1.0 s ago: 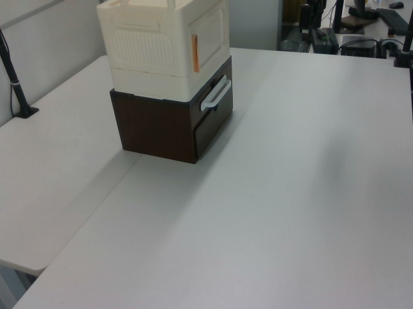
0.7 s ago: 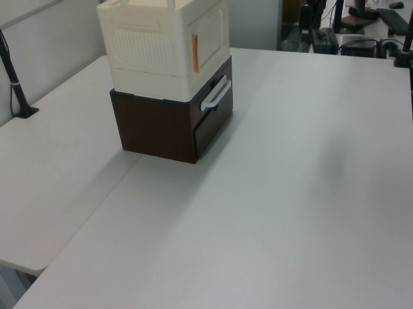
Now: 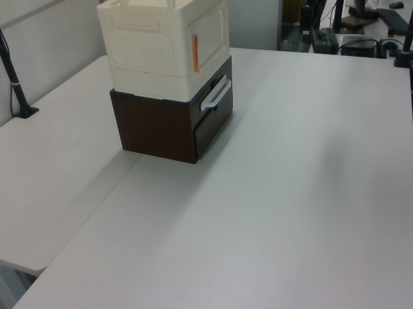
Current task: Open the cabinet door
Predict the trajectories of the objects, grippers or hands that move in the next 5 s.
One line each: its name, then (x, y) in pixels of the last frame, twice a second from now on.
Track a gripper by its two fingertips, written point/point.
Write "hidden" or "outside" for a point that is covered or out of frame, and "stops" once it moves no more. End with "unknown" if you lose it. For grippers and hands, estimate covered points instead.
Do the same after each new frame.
cream cabinet door with orange handle: (208, 39) (208, 39) (208, 39) (208, 39) (208, 39) (208, 39) (208, 39) (212, 39) (226, 39) (232, 39) (234, 39)
gripper: (316, 28)/(307, 41) (292, 33)/(283, 43) (257, 33)/(246, 44) (225, 43)/(211, 56) (208, 38)/(192, 51) (203, 43)/(192, 52) (202, 52)/(196, 56) (207, 56)/(204, 58) (248, 54)/(238, 63) (280, 10)/(266, 23) (241, 4)/(226, 14)

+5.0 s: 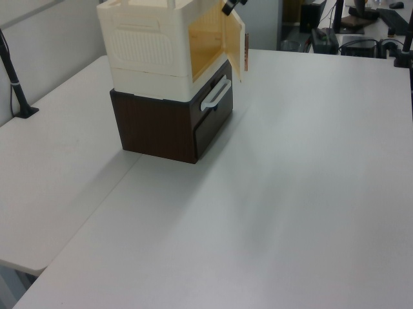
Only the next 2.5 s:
cream cabinet door with orange handle: (234, 39) (235, 38) (255, 34) (267, 26) (267, 21) (267, 21)
gripper: (239, 5)/(224, 15) (226, 18)/(212, 27) (252, 29)/(243, 43) (271, 27)/(264, 41) (293, 32)/(285, 45) (307, 35)/(299, 48)

